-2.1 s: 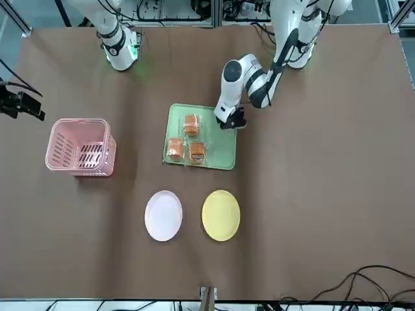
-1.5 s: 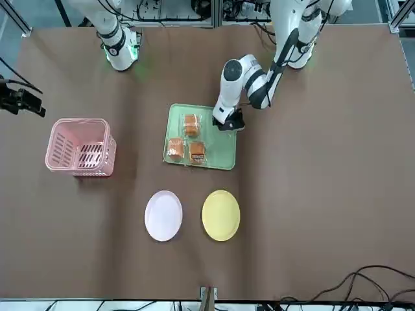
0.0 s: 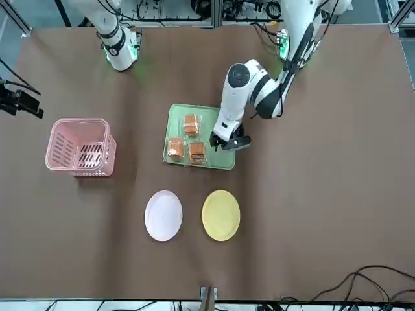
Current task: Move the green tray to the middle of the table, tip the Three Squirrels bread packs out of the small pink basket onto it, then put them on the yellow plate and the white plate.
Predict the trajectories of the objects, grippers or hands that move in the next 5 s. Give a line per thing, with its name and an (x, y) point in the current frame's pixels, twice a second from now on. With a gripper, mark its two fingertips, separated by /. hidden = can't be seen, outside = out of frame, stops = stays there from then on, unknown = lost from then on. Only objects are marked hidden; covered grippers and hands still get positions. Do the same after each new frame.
green tray: (200, 137) (200, 137) (200, 137) (200, 137) (200, 137) (202, 139) (205, 143) stops
wrapped bread pack: (191, 125) (191, 125) (191, 125) (191, 125) (191, 125) (192, 128) (195, 132) stops
wrapped bread pack: (175, 148) (175, 148) (175, 148) (175, 148) (175, 149) (176, 154) (182, 159) stops
right gripper: (226, 142)/(228, 144) (215, 145)/(216, 148) (203, 148)/(205, 151) (195, 150)/(196, 152) (193, 150)/(194, 152) (198, 155)/(200, 157) (213, 158)/(214, 161) (223, 155)/(224, 157) (229, 150)/(230, 153) (226, 146)/(227, 148) (223, 141)/(224, 144)

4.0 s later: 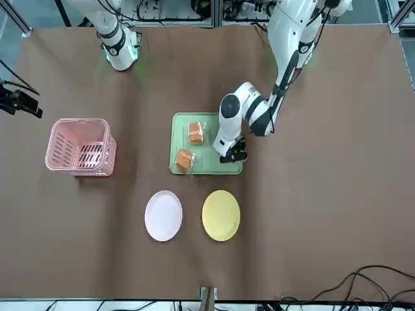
wrapped bread pack: (196, 133) (196, 133) (196, 133) (196, 133) (196, 133) (196, 134) (196, 134) (194, 135) (188, 137) (186, 137) (184, 137)
right gripper: (229, 150)/(230, 153) (226, 146)/(227, 148) (223, 141)/(224, 144) (211, 126)/(212, 129) (210, 128)/(211, 131) (209, 130)/(210, 132) (208, 129)/(209, 132) (204, 130)/(205, 133) (199, 131)/(200, 133) stops

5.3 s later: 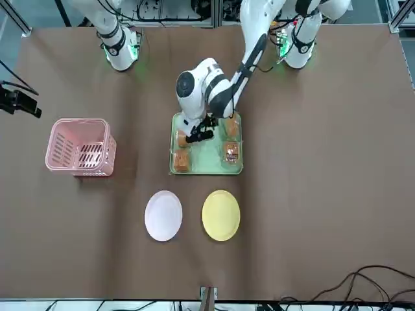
left gripper: (13, 114)/(15, 100) (16, 116)/(17, 102) (43, 141)/(46, 127) (84, 152)/(87, 137) (126, 158)/(130, 143) (154, 154)/(157, 138) (177, 146)/(180, 131) (180, 144)/(181, 129) (182, 143)/(183, 128) stops
right gripper: (198, 132)/(199, 135) (231, 151)/(233, 156) (290, 144)/(293, 156) (308, 139)/(312, 153) (315, 135)/(319, 150) (282, 140)/(287, 154) (240, 147)/(245, 161) (232, 148)/(239, 162) (229, 148)/(235, 161) stops

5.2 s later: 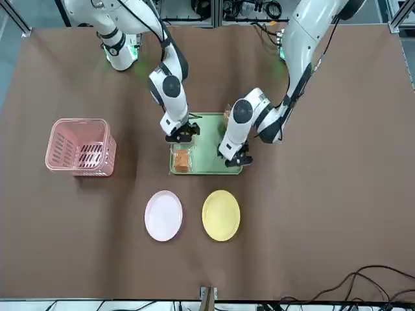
wrapped bread pack: (184, 136) (184, 136) (185, 137) (181, 138) (168, 149) (154, 178) (153, 209) (158, 217) (161, 216) stops
left gripper: (184, 141)/(184, 131) (184, 141)/(184, 131) (184, 142)/(184, 132) (178, 142)/(180, 132) (163, 153)/(166, 142) (149, 184)/(153, 173) (148, 215)/(153, 204) (154, 224)/(158, 214) (156, 224)/(160, 212) (155, 226)/(161, 211) (152, 225)/(159, 208)

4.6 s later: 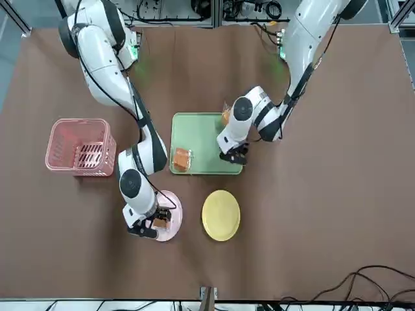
wrapped bread pack: (182, 159) (182, 159) (182, 159) (182, 159) (182, 159) (182, 159) (182, 160) (182, 161) (177, 170) (167, 186) (163, 199)
wrapped bread pack with dark label: hidden hidden hidden hidden hidden (224, 211) (219, 217) (214, 220) stops
left gripper: (155, 227)/(161, 211) (154, 218)/(160, 202) (163, 186)/(169, 170) (169, 179)/(175, 164) (176, 173)/(181, 158) (181, 167)/(185, 154) (181, 166)/(185, 155) (180, 166)/(184, 156) (174, 173)/(177, 163) (162, 188)/(166, 178) (158, 201)/(162, 190)
right gripper: (231, 145)/(230, 154) (237, 154)/(236, 163) (239, 163)/(241, 172) (234, 177)/(237, 186) (229, 192)/(234, 200) (223, 205)/(229, 213) (219, 210)/(225, 217) (215, 213)/(222, 220) (211, 212)/(219, 221) (209, 210)/(220, 222) (211, 209)/(223, 221)

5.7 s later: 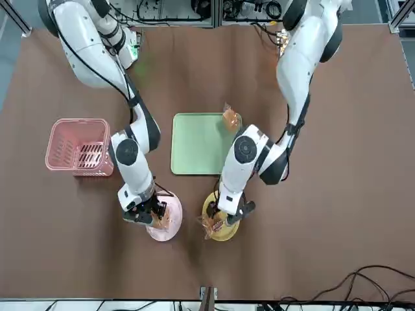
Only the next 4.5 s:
wrapped bread pack: (231, 120) (231, 120) (231, 120) (231, 121) (232, 122) (231, 122) (231, 122) (231, 124) (234, 131) (239, 151)
left gripper: (152, 219)/(156, 209) (154, 220)/(158, 209) (154, 224)/(160, 207) (152, 225)/(158, 209) (145, 222)/(150, 205) (106, 201)/(112, 182) (38, 159)/(44, 144) (18, 132)/(21, 116) (13, 130)/(16, 114) (14, 128)/(18, 112)
right gripper: (213, 208)/(226, 220) (215, 182)/(229, 194) (222, 141)/(234, 150) (224, 126)/(237, 134) (226, 117)/(239, 124) (224, 116)/(237, 121) (226, 117)/(234, 122) (226, 120)/(235, 124) (229, 126)/(237, 131) (234, 146)/(242, 151)

